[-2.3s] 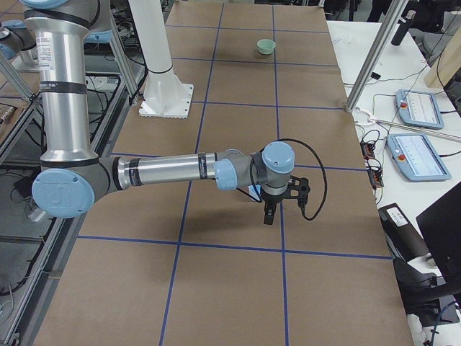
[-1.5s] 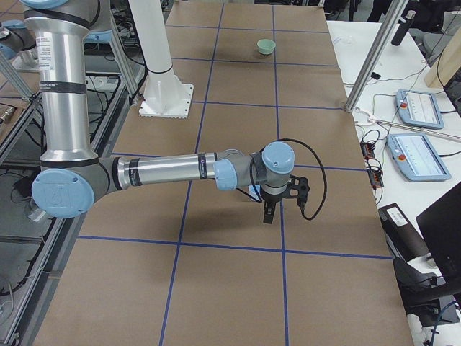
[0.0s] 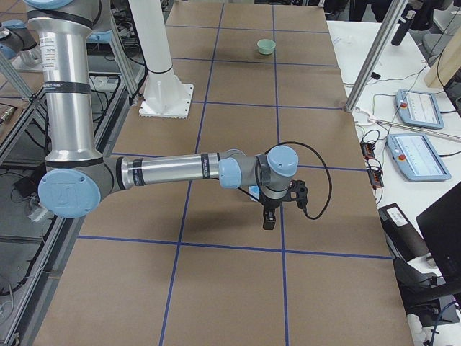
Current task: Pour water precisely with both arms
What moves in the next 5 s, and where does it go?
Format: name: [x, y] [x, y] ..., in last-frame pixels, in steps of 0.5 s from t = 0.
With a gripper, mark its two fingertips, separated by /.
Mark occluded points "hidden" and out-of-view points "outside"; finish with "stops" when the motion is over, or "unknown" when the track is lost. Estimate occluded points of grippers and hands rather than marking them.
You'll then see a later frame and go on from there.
green bowl: [266, 47] [266, 47] [266, 47] [266, 47] [268, 47] [270, 48] [272, 50] [274, 57] [271, 68] [266, 80] [260, 93]
robot's left gripper: outside/[260, 1] [263, 10]/[262, 16] [267, 24]/[269, 29] [266, 33]/[267, 39] [267, 37]/[268, 43] [267, 41]/[267, 43] [270, 43]/[270, 43] [275, 48]/[275, 48] [267, 70]/[268, 70] [260, 87]/[260, 87] [258, 89]/[258, 90]

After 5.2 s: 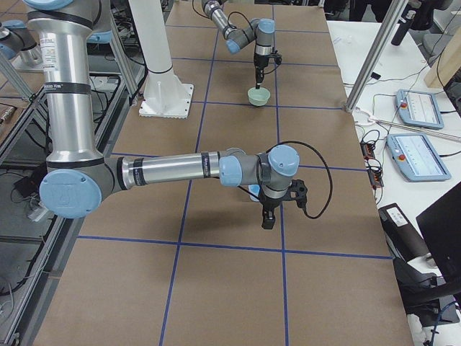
robot's left gripper: [258, 90]/[258, 90] [257, 90]/[257, 90] [256, 91]/[256, 91] [255, 91]/[255, 92] [256, 81]/[259, 86] [257, 70]/[259, 74] stops
robot's right gripper: [263, 203]/[265, 226] [263, 204]/[265, 226] [263, 204]/[265, 226] [263, 204]/[264, 226] [264, 199]/[266, 222] [260, 184]/[267, 204] [250, 178]/[262, 195] [252, 182]/[263, 200] [247, 183]/[258, 200] stops

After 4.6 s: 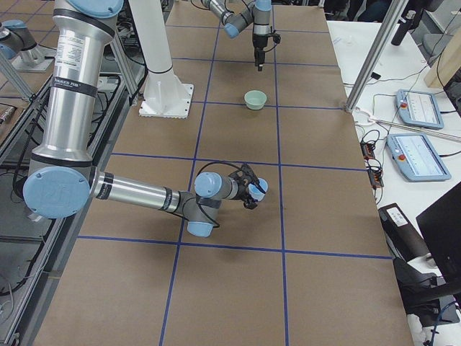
light blue cup: [257, 190] [257, 190] [257, 190] [257, 190] [257, 190] [258, 190] [261, 186] [267, 179] [272, 169] [271, 140] [269, 116]
robot's left gripper: [257, 68]/[260, 72] [257, 68]/[260, 73] [258, 67]/[261, 71] [257, 66]/[260, 71] [257, 66]/[260, 71] [257, 66]/[260, 70] [258, 65]/[260, 69] [258, 65]/[260, 69] [260, 62]/[263, 65] [265, 57]/[269, 60] [270, 52]/[275, 56]
robot's right gripper: [245, 184]/[256, 201] [246, 184]/[257, 200] [245, 187]/[256, 204] [246, 189]/[257, 205] [248, 185]/[259, 201] [251, 183]/[262, 199] [254, 183]/[265, 198] [259, 180]/[268, 192] [273, 164]/[281, 175] [281, 133]/[288, 142] [265, 111]/[272, 117]

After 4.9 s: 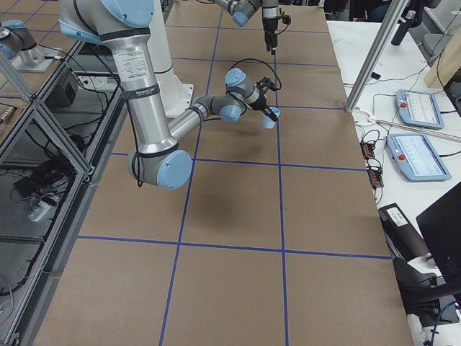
light blue cup: [270, 118] [264, 111] [257, 104] [253, 99] [254, 97] [254, 96] stops
robot's right gripper: [269, 114]/[276, 121] [258, 101]/[265, 106] [254, 98]/[261, 100] [253, 100]/[261, 100] [254, 100]/[262, 97] [253, 99]/[262, 95] [253, 100]/[261, 96] [252, 101]/[261, 96] [253, 100]/[261, 94] [253, 97]/[261, 91] [251, 95]/[258, 91]

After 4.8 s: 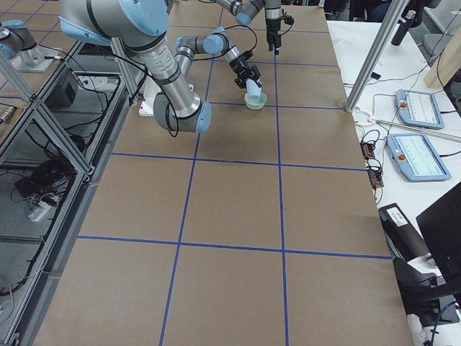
light blue cup: [254, 89] [254, 97] [257, 110] [264, 133] [267, 159] [268, 184] [269, 190] [269, 193] stops
robot's right gripper: [252, 94]/[260, 89] [251, 97]/[256, 97] [263, 104]/[266, 109] [270, 125]/[271, 133] [269, 158]/[268, 169] [272, 179]/[270, 192] [273, 186]/[270, 199] [274, 189]/[271, 202] [274, 191]/[271, 203] [274, 187]/[269, 205] [274, 181]/[270, 200]

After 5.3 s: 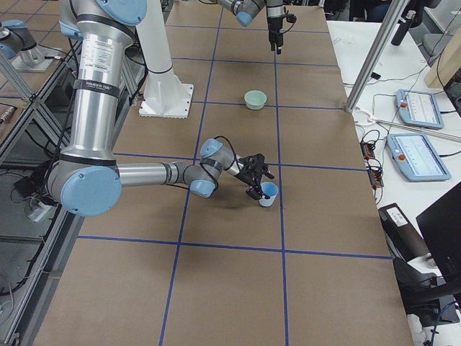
green bowl: [255, 99] [255, 99] [255, 99] [255, 99] [256, 99] [258, 96] [259, 88] [257, 70] [255, 51] [255, 42] [255, 41]
robot's left gripper: [274, 53]/[279, 56] [271, 56]/[276, 59] [259, 71]/[264, 76] [254, 86]/[258, 92] [252, 91]/[255, 96] [253, 95]/[253, 96] [261, 84]/[261, 84] [259, 57]/[259, 58] [255, 43]/[255, 43] [256, 37]/[256, 37] [258, 29]/[257, 33]
robot's right gripper: [273, 180]/[269, 198] [272, 178]/[269, 197] [278, 180]/[276, 199] [288, 181]/[291, 201] [287, 187]/[296, 209] [283, 186]/[296, 209] [286, 185]/[298, 208] [289, 188]/[302, 211] stops

